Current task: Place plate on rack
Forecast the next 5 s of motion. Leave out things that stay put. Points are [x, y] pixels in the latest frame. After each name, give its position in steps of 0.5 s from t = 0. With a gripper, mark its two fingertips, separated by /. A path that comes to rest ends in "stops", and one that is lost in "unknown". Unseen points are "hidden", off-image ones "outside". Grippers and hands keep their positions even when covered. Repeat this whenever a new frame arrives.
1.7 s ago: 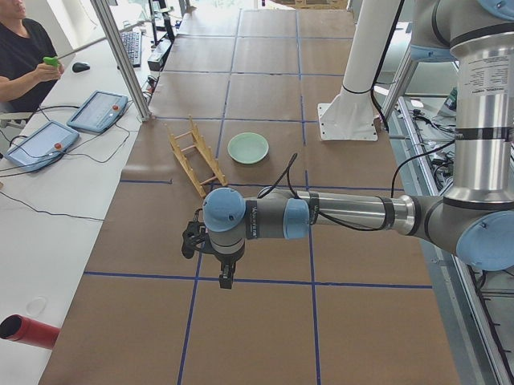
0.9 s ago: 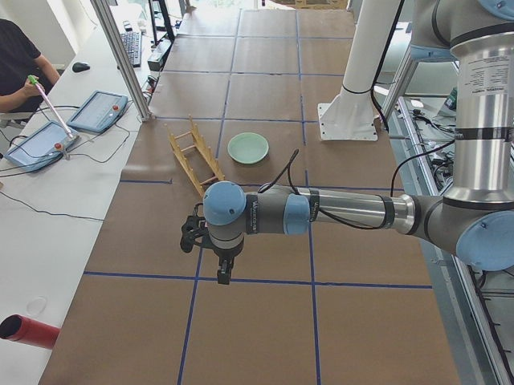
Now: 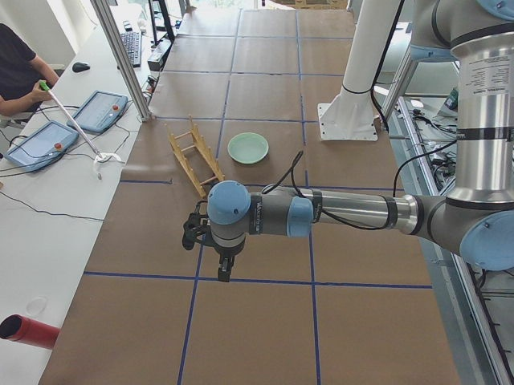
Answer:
light green plate: [248, 148] [248, 148] [248, 148] [248, 148] [248, 148] [248, 148] [248, 147] [246, 146] [242, 139] [226, 116] [201, 102]
robot's left gripper: [226, 272]/[232, 242] [225, 220]/[228, 194] [236, 165]/[236, 146] [252, 144]/[250, 130] [250, 138]/[249, 126] [247, 138]/[246, 128] [248, 141]/[247, 133] [248, 138]/[247, 137] [241, 126]/[241, 126] [223, 95]/[223, 94] [200, 76]/[199, 76]

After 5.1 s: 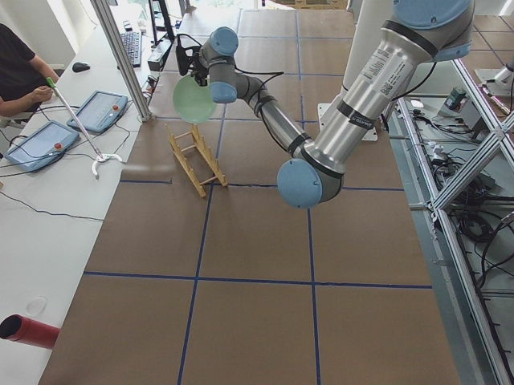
light green plate: [194, 99] [180, 103] [170, 107] [170, 110] [173, 116] [177, 122] [181, 128] stops
robot's left gripper: [194, 76]/[194, 76] [175, 79]/[175, 79] [171, 86]/[171, 86] [171, 89]/[171, 88] [175, 93]/[175, 92] [180, 101]/[180, 100] [182, 106]/[182, 105] [182, 111]/[181, 101] [179, 120]/[177, 98] [180, 145]/[183, 125] [191, 227]/[203, 203]

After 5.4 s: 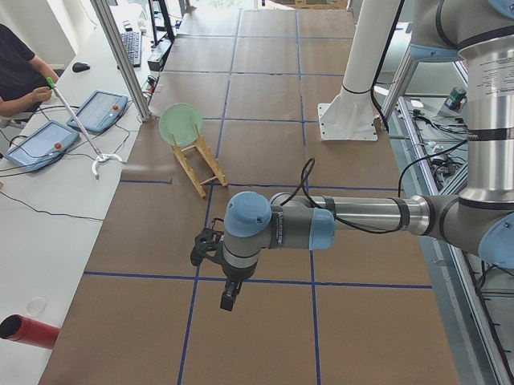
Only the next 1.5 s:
robot's left gripper: [228, 302]/[239, 271] [240, 298]/[246, 266] [231, 282]/[238, 253] [233, 275]/[239, 246]

